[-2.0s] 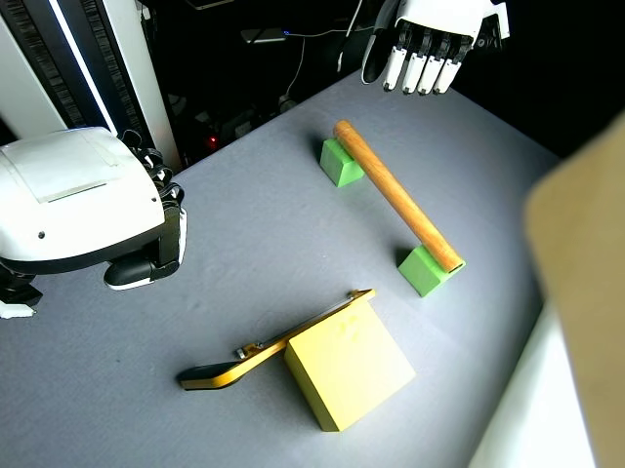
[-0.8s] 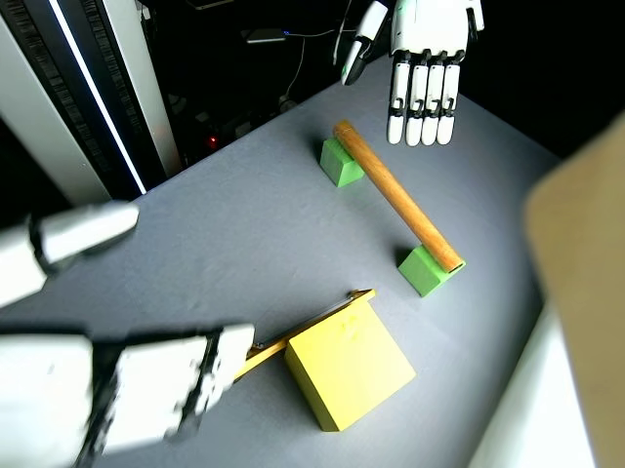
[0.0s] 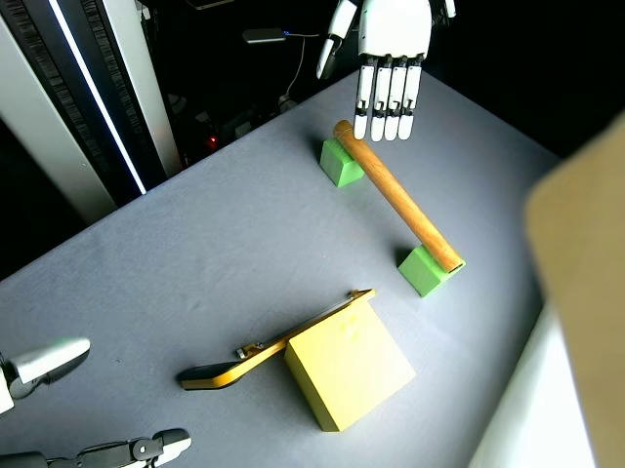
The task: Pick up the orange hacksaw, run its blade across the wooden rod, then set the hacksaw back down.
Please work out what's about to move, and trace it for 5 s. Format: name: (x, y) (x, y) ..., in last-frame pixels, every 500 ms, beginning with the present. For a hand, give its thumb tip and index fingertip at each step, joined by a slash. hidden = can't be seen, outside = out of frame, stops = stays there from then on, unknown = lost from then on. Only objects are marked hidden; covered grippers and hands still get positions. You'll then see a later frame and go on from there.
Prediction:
orange hacksaw: (271, 346) (271, 346) (271, 346) (272, 346) (272, 345) (271, 346) (266, 350) (250, 345) (245, 335) (274, 330) (340, 330)
left robot hand: (89, 345)/(189, 440) (146, 348)/(239, 437) (176, 344)/(257, 427) (213, 336)/(287, 413) (238, 322)/(308, 397) (246, 326)/(313, 394) (255, 355)/(313, 393) (246, 347)/(302, 378) (238, 336)/(277, 345) (271, 323)/(303, 311) (356, 297)/(415, 286)
right robot hand: (319, 78)/(359, 138) (320, 89)/(356, 147) (321, 92)/(357, 149) (321, 93)/(357, 150) (321, 93)/(357, 151) (322, 94)/(356, 152) stops

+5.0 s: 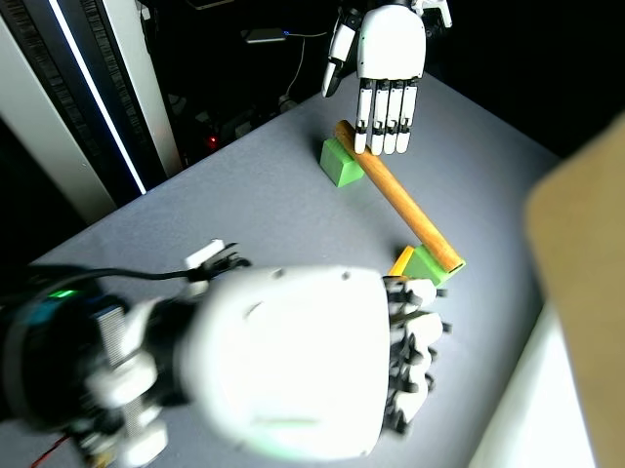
orange hacksaw: (340, 330) (389, 303) (406, 270) (387, 256) (379, 250) (391, 232) (409, 207) (386, 211) (324, 239) (266, 267) (243, 275)
left robot hand: (356, 297)/(415, 286) (396, 273)/(464, 270) (413, 241)/(473, 238) (399, 239)/(426, 232) (383, 235)/(405, 233) (383, 221)/(404, 219) (394, 201)/(415, 198) (374, 203)/(394, 201) (319, 229)/(340, 229) (259, 256)/(278, 260) (237, 257)/(256, 292)

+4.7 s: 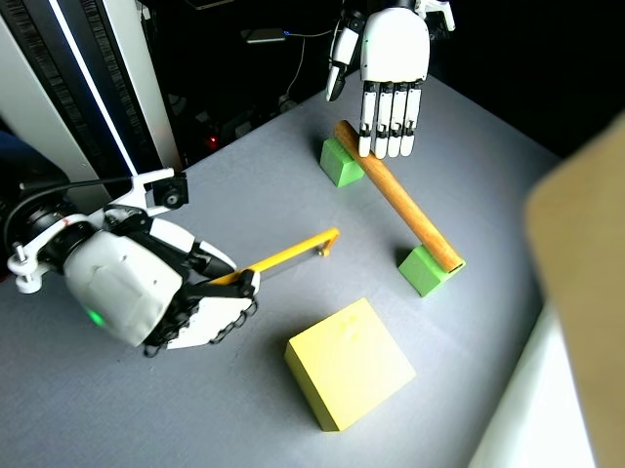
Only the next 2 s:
orange hacksaw: (244, 278) (243, 273) (241, 267) (236, 258) (231, 250)
left robot hand: (234, 268)/(251, 273) (238, 249)/(260, 305) (242, 230)/(269, 338) (232, 155)/(260, 233) (221, 83)/(249, 122)
right robot hand: (329, 100)/(364, 156) (319, 84)/(349, 141) (309, 69)/(333, 127) (303, 61)/(325, 122) (300, 58)/(320, 120)

